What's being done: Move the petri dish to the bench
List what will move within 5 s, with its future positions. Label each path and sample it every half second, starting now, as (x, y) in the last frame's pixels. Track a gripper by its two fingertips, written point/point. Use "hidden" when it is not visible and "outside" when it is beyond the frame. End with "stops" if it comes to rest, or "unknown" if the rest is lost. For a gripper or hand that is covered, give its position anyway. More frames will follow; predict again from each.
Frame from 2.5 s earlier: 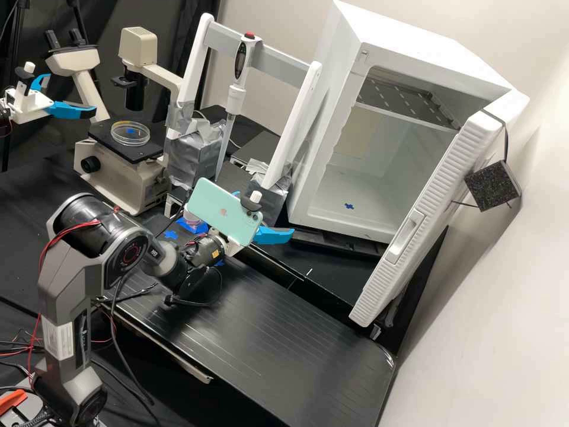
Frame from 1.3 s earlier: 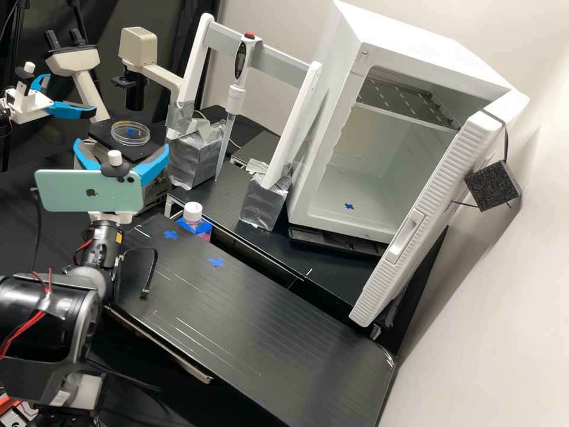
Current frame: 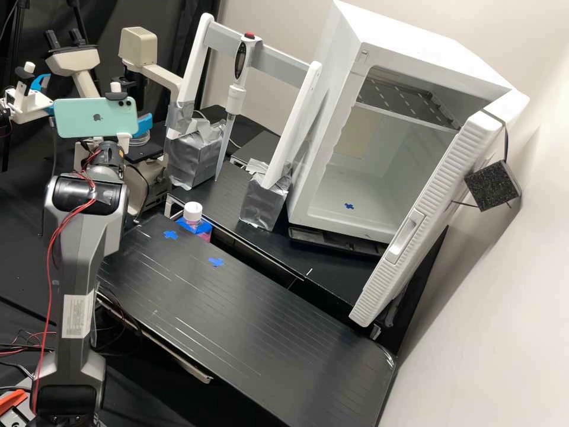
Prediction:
robot's right gripper: (148, 115)/(88, 112) (162, 138)/(106, 126) (157, 134)/(101, 125) (151, 132)/(109, 126) (149, 132)/(107, 126) (145, 134)/(103, 128) (145, 135)/(103, 128) (145, 136)/(102, 129) (149, 134)/(104, 125) (156, 137)/(112, 130) (167, 152)/(111, 142)

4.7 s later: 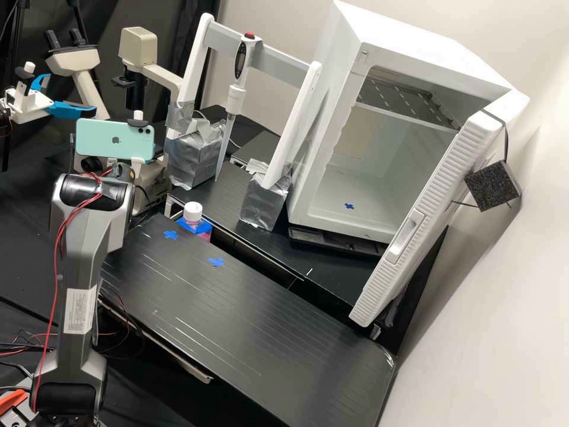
robot's right gripper: (156, 147)/(114, 139) (169, 151)/(113, 140) (168, 140)/(112, 128) (168, 138)/(113, 128) (161, 140)/(120, 131) (161, 143)/(121, 132) (161, 144)/(121, 132) (161, 146)/(121, 134) (171, 148)/(116, 135) (170, 147)/(115, 134) (177, 131)/(120, 118)

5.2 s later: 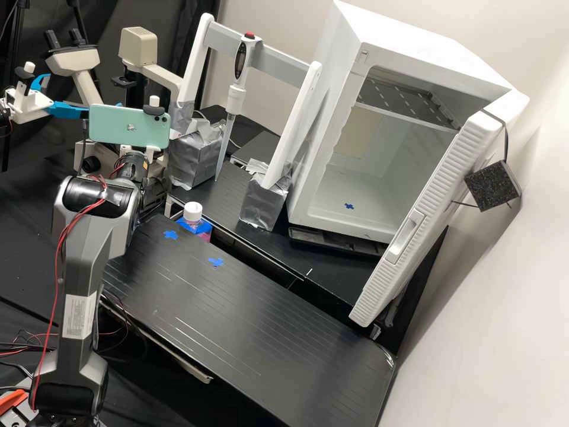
robot's right gripper: (179, 120)/(120, 106) (178, 121)/(120, 111) (176, 128)/(119, 119) (168, 138)/(111, 130) (167, 135)/(111, 126) (168, 136)/(112, 128) (159, 134)/(117, 128) (159, 136)/(118, 128) (170, 141)/(115, 130) (162, 138)/(121, 129) (163, 138)/(122, 129)

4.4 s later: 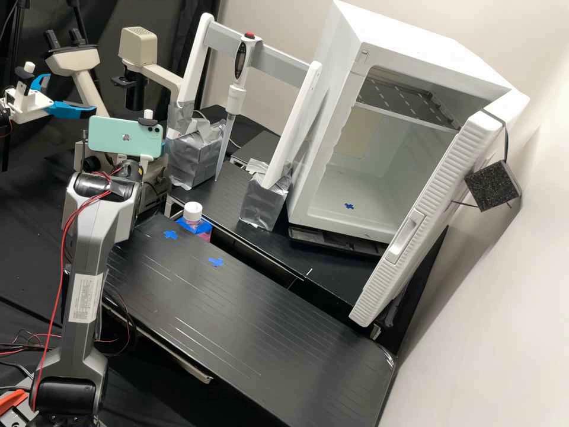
clear petri dish: hidden hidden hidden hidden hidden (195, 201) (203, 218) (212, 239) (211, 248) (211, 254) (211, 254)
robot's right gripper: (163, 138)/(122, 129) (163, 138)/(122, 129) (162, 143)/(121, 133) (155, 145)/(111, 138) (158, 152)/(109, 148) (200, 186)/(152, 176) (240, 235)/(196, 215) (242, 248)/(198, 226) (242, 261)/(200, 239) (236, 263)/(193, 243) (242, 268)/(187, 241)

